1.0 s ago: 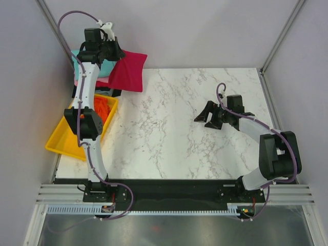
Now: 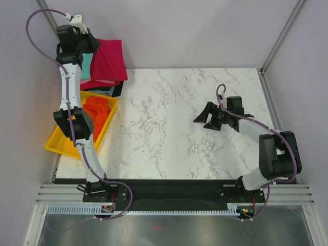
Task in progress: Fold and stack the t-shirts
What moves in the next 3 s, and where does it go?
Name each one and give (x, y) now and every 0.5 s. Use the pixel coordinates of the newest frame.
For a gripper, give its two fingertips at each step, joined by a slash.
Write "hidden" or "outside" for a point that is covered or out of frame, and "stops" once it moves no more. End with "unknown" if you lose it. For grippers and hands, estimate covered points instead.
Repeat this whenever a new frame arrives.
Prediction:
folded crimson t-shirt: (108, 60) (104, 57) (97, 54) (96, 59) (95, 61) stops
robot's left gripper: (99, 43)/(99, 43) (92, 40)/(92, 40) (84, 36)/(84, 36) (79, 44)/(79, 44) (68, 48)/(75, 46) (64, 61)/(78, 54) (66, 81)/(80, 71)
robot's right gripper: (194, 121)/(203, 126) (193, 122)/(202, 127) (192, 123)/(202, 128) (192, 126)/(201, 132) (191, 125)/(201, 131) (190, 126)/(200, 131) (185, 127)/(196, 129)

